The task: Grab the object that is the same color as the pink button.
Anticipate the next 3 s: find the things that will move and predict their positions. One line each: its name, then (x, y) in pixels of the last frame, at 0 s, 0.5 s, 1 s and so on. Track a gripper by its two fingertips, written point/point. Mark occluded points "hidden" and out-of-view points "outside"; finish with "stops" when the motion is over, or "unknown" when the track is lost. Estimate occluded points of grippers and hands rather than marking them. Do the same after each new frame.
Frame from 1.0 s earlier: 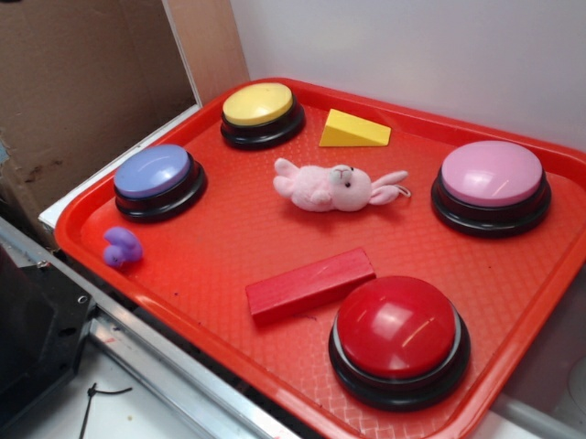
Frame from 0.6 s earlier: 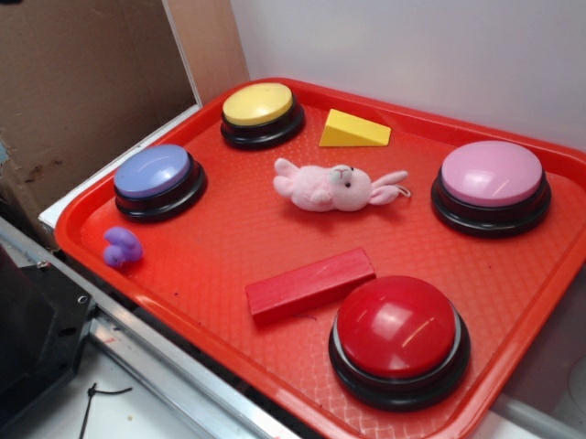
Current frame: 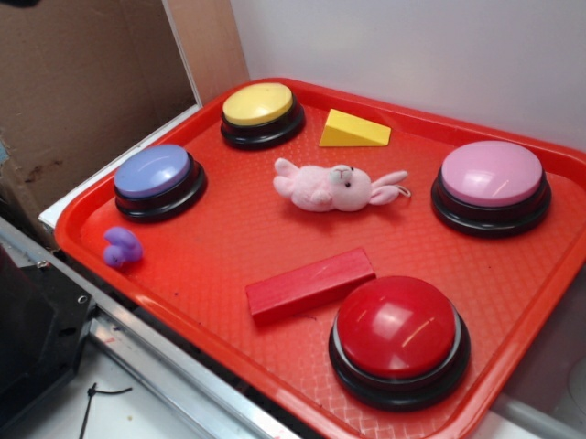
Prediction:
robot's right gripper: outside outside (298, 10)/(326, 42) (228, 61)/(219, 102) (260, 93)/(247, 130) (307, 154)/(297, 194) (315, 194)/(308, 229)

